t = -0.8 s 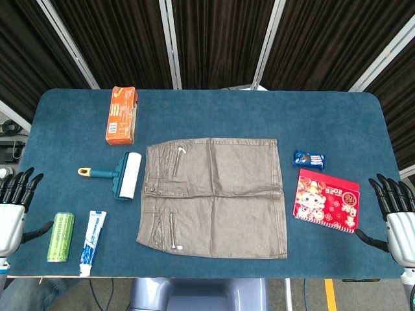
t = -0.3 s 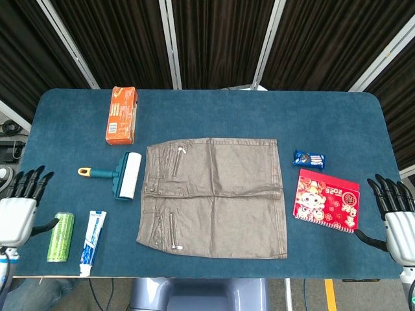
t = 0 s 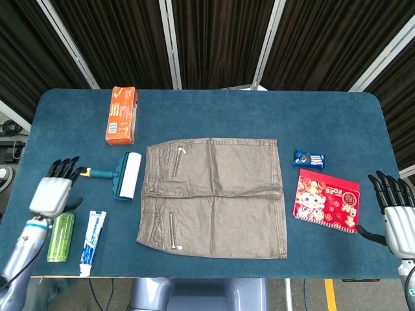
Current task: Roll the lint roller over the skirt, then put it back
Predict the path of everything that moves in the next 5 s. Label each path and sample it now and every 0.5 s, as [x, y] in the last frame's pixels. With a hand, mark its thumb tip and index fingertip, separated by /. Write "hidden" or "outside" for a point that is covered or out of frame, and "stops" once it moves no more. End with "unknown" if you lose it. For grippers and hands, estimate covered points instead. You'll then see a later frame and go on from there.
teal lint roller: [117, 175] [117, 175] [117, 175] [119, 175] [132, 169] [148, 167] [171, 178] [196, 190] [216, 200] [213, 197] [189, 183]
left robot hand: [82, 199]/[84, 168] [101, 183]/[106, 163] [111, 178]/[115, 164] [113, 177]/[116, 167] [123, 172]/[129, 159] [138, 171]/[146, 156] [166, 181]/[173, 166] [194, 193]/[201, 180] [214, 202]/[222, 191] [212, 198]/[220, 189] [188, 183]/[195, 175]
right robot hand: [357, 226]/[369, 175] [357, 225]/[369, 175] [361, 225]/[375, 174] [361, 225]/[375, 174] [365, 223]/[381, 173] [369, 221]/[388, 171] [376, 220]/[398, 171] [378, 221]/[401, 171] [381, 221]/[405, 171] stops

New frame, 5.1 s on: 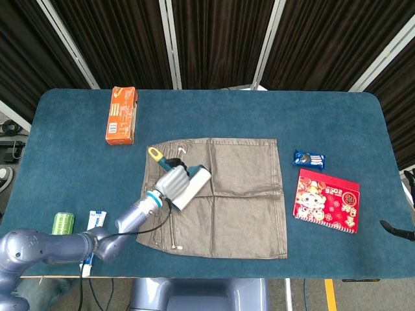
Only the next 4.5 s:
teal lint roller: [182, 179] [169, 173] [191, 188] [200, 194] [179, 182] [150, 168] [130, 167] [119, 170] [113, 171] [113, 171]
left robot hand: [180, 179]/[187, 171] [169, 174]/[176, 165] [190, 189]/[199, 181] [199, 196]/[208, 188] [178, 183]/[185, 175] [149, 171]/[156, 162] [129, 170]/[135, 159] [116, 171]/[122, 152] [92, 180]/[91, 147] [69, 192]/[58, 144]

